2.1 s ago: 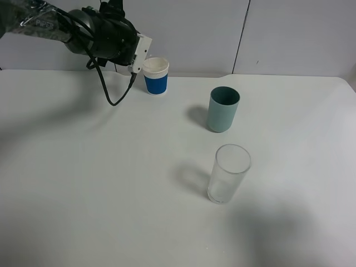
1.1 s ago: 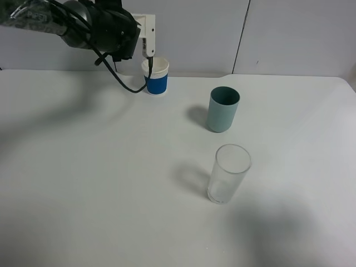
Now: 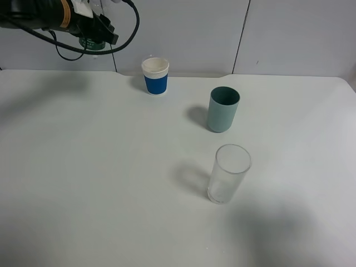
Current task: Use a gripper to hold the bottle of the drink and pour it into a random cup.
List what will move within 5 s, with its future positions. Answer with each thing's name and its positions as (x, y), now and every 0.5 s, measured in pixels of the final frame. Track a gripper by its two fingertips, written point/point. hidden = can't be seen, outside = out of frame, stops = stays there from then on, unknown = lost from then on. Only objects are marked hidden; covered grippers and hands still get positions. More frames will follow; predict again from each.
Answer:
clear plastic bottle with green label: (95, 22) (98, 38) (94, 54) (86, 71) (86, 91) (86, 98) (87, 100) stops
black robot gripper: (116, 39)/(88, 31) (119, 40)/(93, 34) (114, 55)/(90, 47) (104, 73)/(84, 66) (104, 91)/(85, 84) (105, 99)/(86, 91) (106, 102)/(86, 92) (106, 104)/(86, 93) (110, 111)/(79, 96) (93, 109)/(59, 96) (60, 96)/(14, 86)

